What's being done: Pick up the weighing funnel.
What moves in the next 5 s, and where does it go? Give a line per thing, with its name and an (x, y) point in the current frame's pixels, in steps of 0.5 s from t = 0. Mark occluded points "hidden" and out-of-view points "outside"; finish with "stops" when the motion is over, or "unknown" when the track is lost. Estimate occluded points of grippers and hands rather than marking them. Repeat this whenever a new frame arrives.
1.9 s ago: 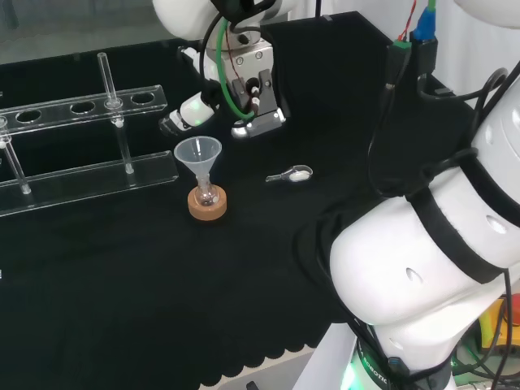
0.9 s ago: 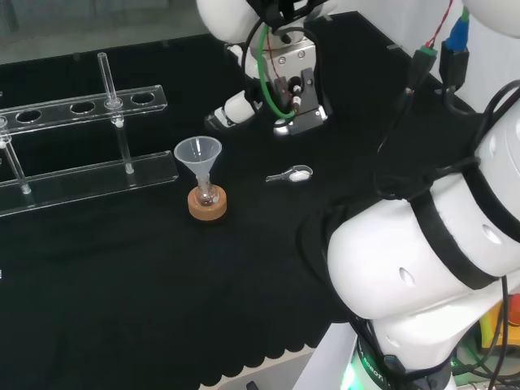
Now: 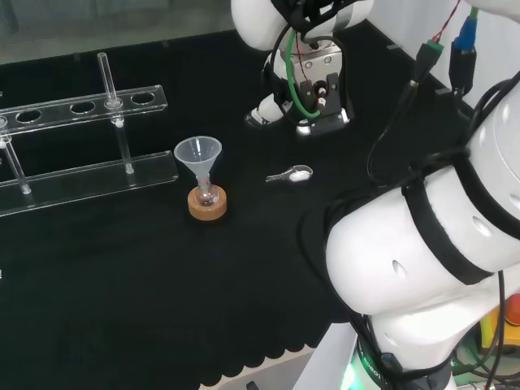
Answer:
robot's hand: (259, 100) (276, 115) (284, 121) (294, 131) (297, 132) (292, 140) (304, 151) (304, 162) (306, 164) (308, 167) (306, 169)

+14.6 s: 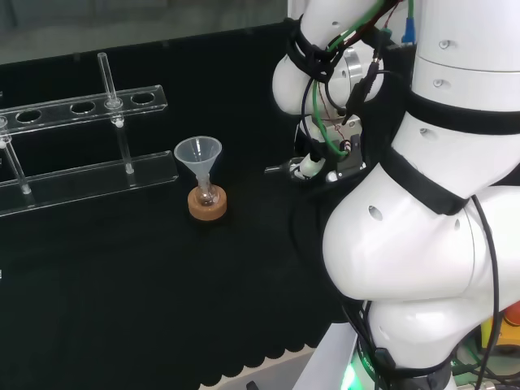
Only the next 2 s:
small glass weighing funnel: (289, 166) (287, 159) (285, 152) (283, 146) (281, 140)
robot's hand: (307, 169) (305, 163) (304, 154) (303, 148) (300, 144)

